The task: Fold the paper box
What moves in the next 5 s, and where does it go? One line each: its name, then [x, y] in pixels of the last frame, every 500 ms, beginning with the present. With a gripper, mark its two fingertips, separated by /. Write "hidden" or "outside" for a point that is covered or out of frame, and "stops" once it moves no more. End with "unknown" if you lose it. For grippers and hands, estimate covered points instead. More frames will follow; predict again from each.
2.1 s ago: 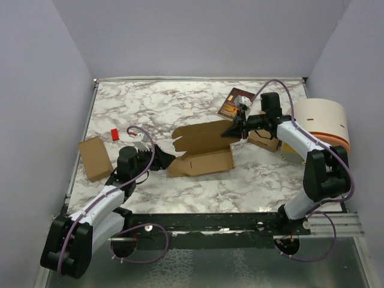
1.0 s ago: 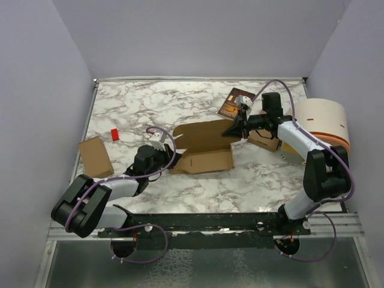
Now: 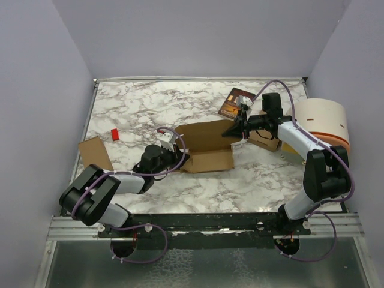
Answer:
robot's left gripper: [189, 155]/[190, 155] [188, 155]/[190, 156] [178, 151]/[186, 154] [157, 158]/[168, 157] [169, 164]/[172, 163] [172, 162]/[173, 161] [173, 160]/[173, 160] [174, 159]/[174, 159] [176, 157]/[176, 157] [180, 155]/[180, 155] [180, 154]/[180, 154]

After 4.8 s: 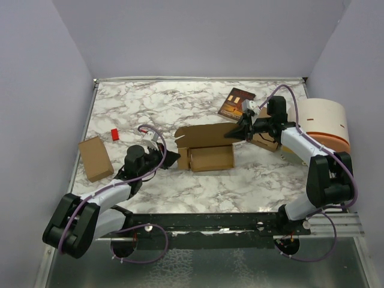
robot's left gripper: [180, 155]/[180, 155] [180, 153]/[180, 153] [180, 153]/[180, 153] [180, 152]/[180, 152] [180, 152]/[180, 152] [180, 152]/[180, 152] [180, 151]/[180, 151] [181, 149]/[181, 149] [182, 148]/[184, 148] [179, 149]/[187, 151] [160, 148]/[163, 148]

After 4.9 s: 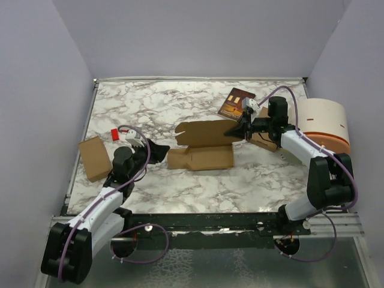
robot's left gripper: [162, 146]/[168, 146] [161, 160]/[162, 159] [174, 156]/[175, 156] [182, 157]/[184, 157] [176, 157]/[179, 157] [170, 155]/[174, 154] [170, 154]/[173, 154] [179, 158]/[181, 158] [182, 159]/[184, 158] [186, 158]/[188, 158] [187, 160]/[191, 160]

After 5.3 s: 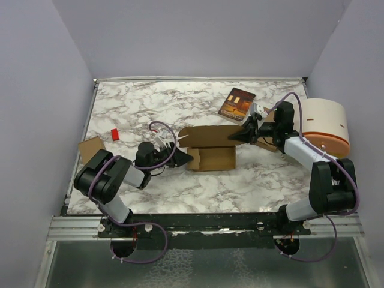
robot's left gripper: [189, 157]/[193, 157] [190, 155]/[195, 155] [189, 153]/[194, 153] [187, 152]/[192, 153] [186, 151]/[187, 151] [185, 151]/[185, 151] [183, 151]/[185, 152] [181, 152]/[185, 153] [180, 154]/[185, 156] stops

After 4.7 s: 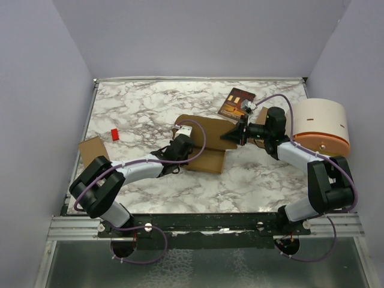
robot's left gripper: [182, 155]/[183, 155] [178, 155]/[184, 156] [177, 153]/[186, 154] [175, 152]/[185, 154] [170, 147]/[178, 147] [175, 151]/[183, 152] [174, 152]/[182, 153] [174, 153]/[182, 153] [171, 147]/[180, 147] [142, 118]/[156, 115] [112, 122]/[126, 118]
robot's right gripper: [221, 136]/[221, 135] [221, 136]/[221, 135] [221, 136]/[221, 135] [221, 136]/[221, 135] [221, 137]/[221, 136] [221, 137]/[221, 136] [220, 137]/[221, 136] [221, 138]/[221, 135] [224, 137]/[228, 128] [231, 130]/[237, 117] [232, 132]/[236, 117]

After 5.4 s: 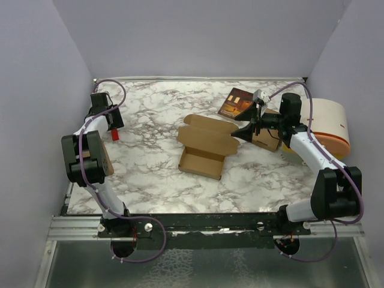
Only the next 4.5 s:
small red block: [115, 134] [115, 134] [129, 135] [168, 140] [200, 154] [212, 157] hidden [203, 163] stops
robot's left gripper: [107, 129]/[119, 125] [112, 132]/[117, 131] [122, 128]/[126, 127] [172, 140]/[175, 141] [205, 150]/[208, 152] [207, 157]/[210, 160] [203, 154]/[209, 159] [197, 142]/[212, 154] [171, 125]/[184, 129] [175, 127]/[181, 128]

